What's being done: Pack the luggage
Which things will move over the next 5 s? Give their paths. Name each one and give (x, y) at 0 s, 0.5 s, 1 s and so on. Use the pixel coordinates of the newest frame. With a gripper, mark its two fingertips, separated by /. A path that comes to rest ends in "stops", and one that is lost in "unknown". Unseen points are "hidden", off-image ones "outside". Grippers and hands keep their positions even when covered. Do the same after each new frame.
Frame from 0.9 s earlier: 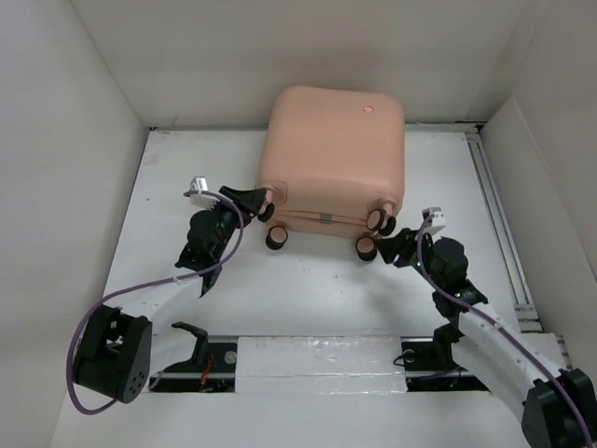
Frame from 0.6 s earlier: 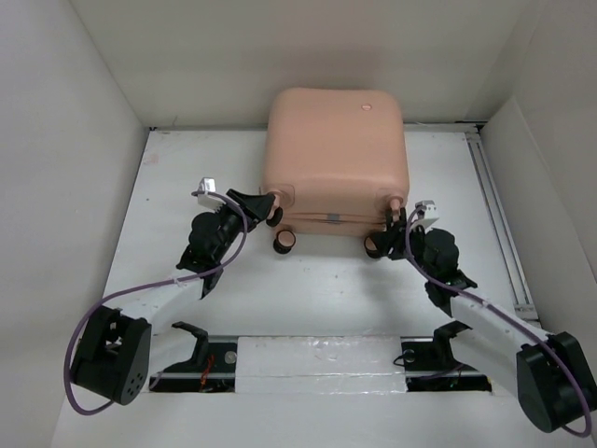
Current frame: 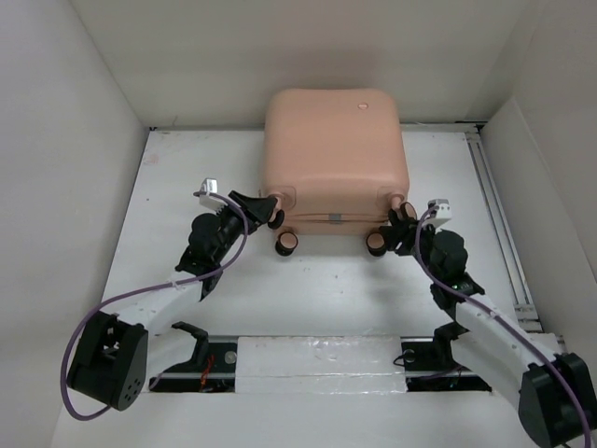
robot's right gripper: (382, 225)/(393, 225) (386, 232)/(394, 233) (389, 221)/(399, 223) (379, 224)/(383, 224) (354, 230)/(354, 230) (382, 223)/(389, 225) (380, 219)/(387, 220) (380, 217)/(389, 218) (386, 218)/(395, 220) (383, 214)/(392, 215) (382, 210)/(383, 210)

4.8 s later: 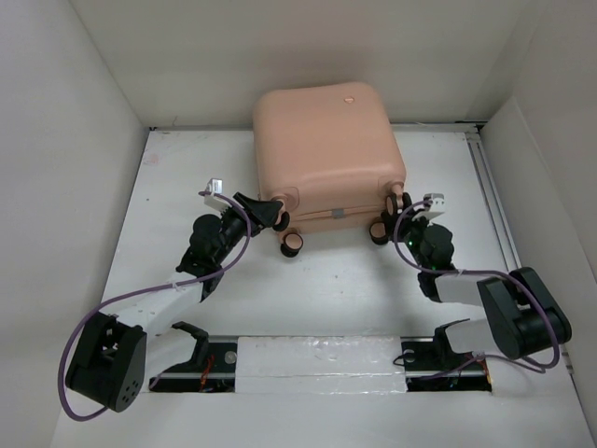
robot's left gripper: (271, 207)/(279, 202) (272, 206)/(279, 201) (291, 212)/(298, 207) (284, 208)/(292, 201) (282, 210)/(298, 203) (267, 241)/(274, 238) (279, 228)/(291, 226) (285, 227)/(293, 226) (290, 226)/(291, 226) (273, 219)/(274, 218) (243, 212)/(256, 205)
robot's right gripper: (384, 212)/(386, 212) (350, 222)/(350, 222) (293, 232)/(293, 231) (267, 222)/(267, 222) (281, 278)/(291, 274) (302, 256)/(318, 247) (298, 234)/(324, 225) (292, 225)/(316, 216) (293, 225)/(312, 218) (297, 228)/(315, 220) (295, 240)/(309, 233)

